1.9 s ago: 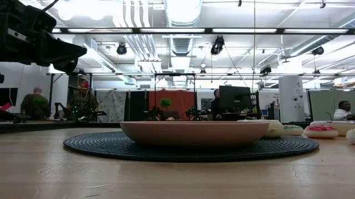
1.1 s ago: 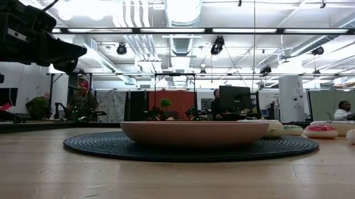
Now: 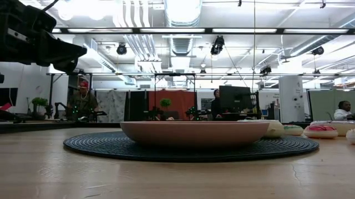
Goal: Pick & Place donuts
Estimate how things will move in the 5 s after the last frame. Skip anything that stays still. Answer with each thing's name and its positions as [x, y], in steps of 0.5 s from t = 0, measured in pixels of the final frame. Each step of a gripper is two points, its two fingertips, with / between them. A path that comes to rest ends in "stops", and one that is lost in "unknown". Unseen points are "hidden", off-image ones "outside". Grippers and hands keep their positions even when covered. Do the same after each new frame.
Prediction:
right gripper: outside outside outside [246, 23]/[244, 23] [249, 37]/[246, 36] [252, 54]/[249, 53] [255, 69]/[253, 69] [262, 78]/[260, 77] [258, 77]/[256, 76] [259, 80]/[255, 80] [260, 84]/[254, 84]

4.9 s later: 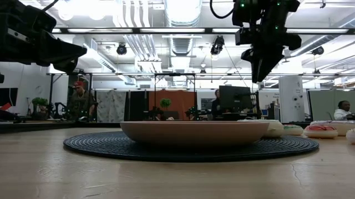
pink frosted donut: hidden hidden hidden hidden hidden hidden hidden hidden [243, 112] [224, 106] [204, 99]
right gripper: [260, 82]/[254, 82] [262, 90]/[253, 91] [265, 99]/[252, 100] [264, 110]/[252, 110] [264, 121]/[253, 121] [264, 127]/[254, 126] [260, 123]/[251, 123] [255, 120]/[249, 119] [248, 116]/[243, 114] [227, 109]/[223, 107] [206, 101]/[204, 100]

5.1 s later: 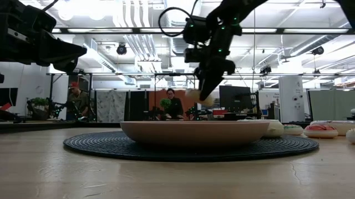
pink frosted donut: [200, 97] [187, 106] [185, 112] [185, 116] [185, 121] [185, 124] stops
right gripper: [202, 100]/[200, 99] [188, 110]/[187, 109] [187, 116]/[185, 114] [187, 120]/[186, 118] [188, 123]/[186, 121] [189, 120]/[186, 118] [189, 101]/[186, 100] [192, 80]/[190, 79] [201, 78]/[199, 78] [228, 76]/[223, 76] [267, 72]/[256, 75]

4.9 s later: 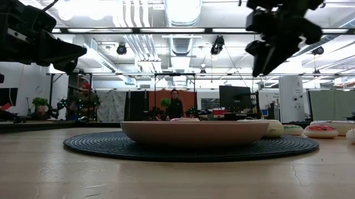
right gripper: [265, 75]/[254, 76] [276, 64]/[263, 69] [287, 76]/[274, 79] [295, 88]/[281, 89] [296, 98]/[282, 98] [298, 100]/[280, 100] [300, 103]/[279, 102] [295, 108]/[278, 108] [290, 116]/[281, 116] [281, 118]/[278, 117] [283, 126]/[281, 124]

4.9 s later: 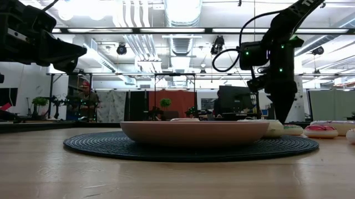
small golden-bottomed donut: hidden hidden hidden hidden hidden [276, 111] [255, 81] [227, 72] [219, 75] [211, 78] [214, 85]
right gripper: [282, 125]/[281, 123] [286, 131]/[285, 129] [287, 133]/[286, 130] [287, 133]/[286, 131] [284, 127]/[284, 125] [275, 113]/[277, 112] [254, 80]/[257, 81] [227, 71]/[229, 72] [219, 74]/[219, 75] [211, 77]/[210, 78] [215, 85]/[212, 85]

